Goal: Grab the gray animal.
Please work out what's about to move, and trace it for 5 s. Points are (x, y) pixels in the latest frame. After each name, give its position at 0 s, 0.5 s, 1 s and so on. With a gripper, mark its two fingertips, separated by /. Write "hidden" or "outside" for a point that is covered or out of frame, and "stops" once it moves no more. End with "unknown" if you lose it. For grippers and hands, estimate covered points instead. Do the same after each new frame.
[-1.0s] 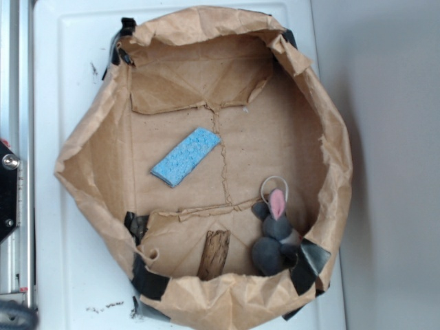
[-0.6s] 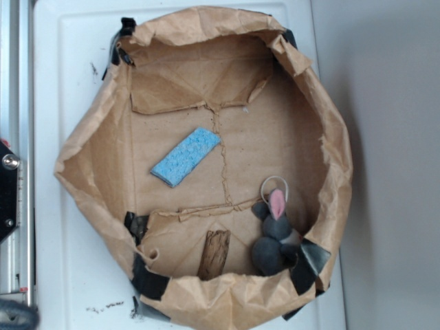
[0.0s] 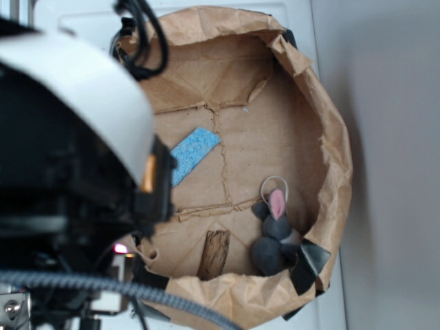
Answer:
gray plush mouse: (275, 237) (275, 237) (275, 237) (275, 237) (275, 237) (275, 237) (275, 237) (275, 237) (283, 243) (281, 248) (265, 256)
brown paper bag: (210, 168) (210, 168) (210, 168) (213, 168) (208, 166) (210, 169) (211, 171) (213, 173) (228, 181) (229, 185) (219, 186)
brown wood piece: (214, 256) (214, 256) (214, 256) (214, 256) hidden (214, 256) (214, 256) (214, 256) (221, 261) (222, 264) (218, 267)
black robot gripper: (124, 110)/(117, 268) (176, 122)/(164, 232) (184, 120)/(174, 223) (203, 128)/(195, 223) (228, 158)/(221, 251) (273, 155)/(272, 243) (271, 166)/(276, 251) (269, 178)/(281, 258) (283, 199)/(294, 261) (288, 210)/(298, 263) (275, 210)/(285, 279)

